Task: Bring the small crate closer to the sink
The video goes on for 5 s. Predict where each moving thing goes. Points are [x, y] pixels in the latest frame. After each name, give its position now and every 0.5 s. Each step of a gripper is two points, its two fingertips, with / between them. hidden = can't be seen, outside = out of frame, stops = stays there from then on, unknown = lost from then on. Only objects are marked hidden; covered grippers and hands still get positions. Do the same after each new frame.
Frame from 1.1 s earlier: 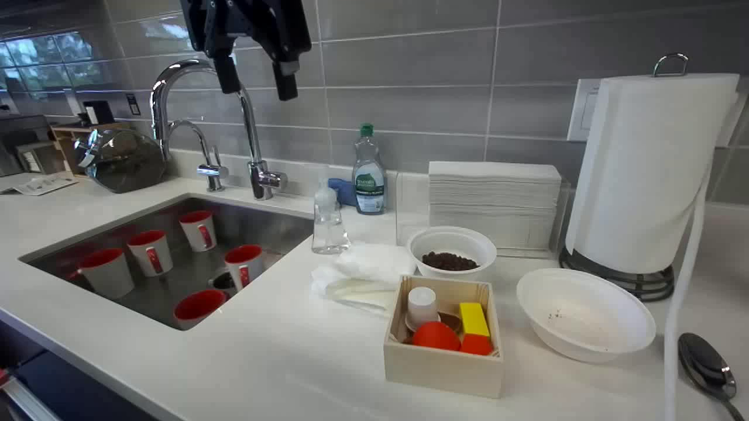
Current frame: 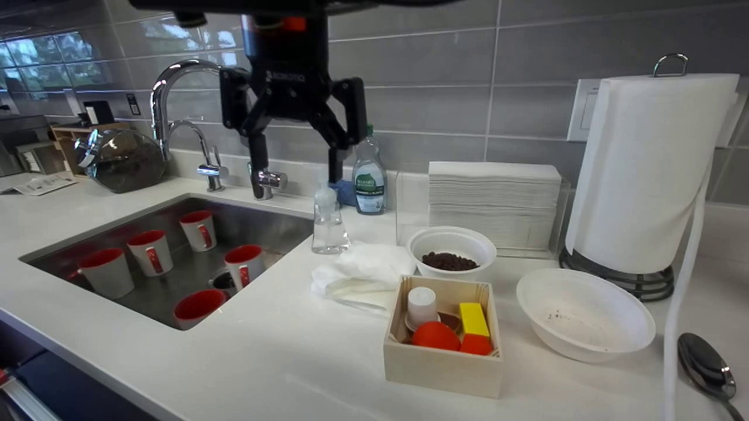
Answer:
small wooden crate: [444, 336] [444, 336] [444, 336] [444, 336] [444, 336] [440, 339] [437, 356] [428, 380] [423, 384] stops
white coffee pod: [423, 309] [423, 309] [423, 309] [423, 309] [423, 309] [419, 311] [417, 326] [410, 344] [408, 351] [413, 352] [414, 353]
red ball: [435, 343] [435, 343] [435, 343] [435, 343] [435, 343] [432, 346] [429, 365] [420, 389] [415, 398] stops
yellow block: [474, 322] [474, 322] [474, 322] [474, 322] [474, 322] [468, 323] [469, 339] [465, 362] [465, 369] [470, 377] [470, 381]
red-orange block: [476, 347] [476, 347] [476, 347] [476, 347] [476, 347] [472, 350] [473, 371] [468, 399] [465, 406] [460, 412] [456, 415]
gripper: [334, 180]/[264, 169] [399, 244]/[326, 239] [425, 292]/[351, 291] [419, 328]/[348, 322] [407, 322]/[344, 317] [388, 356]/[346, 350] [380, 360]/[379, 359] [371, 373]/[371, 373] [357, 374]/[357, 374] [369, 359]/[338, 356] [393, 361]/[313, 349]

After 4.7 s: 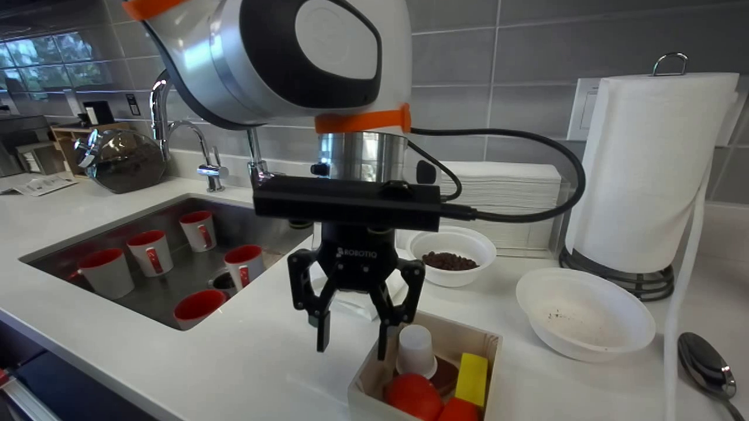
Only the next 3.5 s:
small wooden crate: [426, 385] [423, 386] [420, 387] [401, 380] [372, 361] [343, 353] [314, 350] [295, 347]
white coffee pod: [415, 352] [414, 353] [412, 354] [399, 355] [375, 332] [350, 322] [325, 319] [309, 317]
red ball: [412, 399] [408, 400] [405, 401] [376, 395] [348, 368] [319, 355] [289, 349] [268, 345]
yellow block: [472, 380] [469, 382] [466, 384] [440, 395] [405, 367] [371, 356] [336, 354] [314, 353]
red-orange block: [459, 414] [455, 415] [452, 416] [408, 416] [369, 389] [333, 375] [295, 369] [270, 365]
gripper: [378, 356]/[330, 350] [388, 375]/[307, 360] [367, 399]/[289, 377] [341, 397]/[267, 377] [323, 368]/[254, 357] [280, 353]/[212, 339] [254, 344]/[188, 328] [245, 332]/[178, 315]

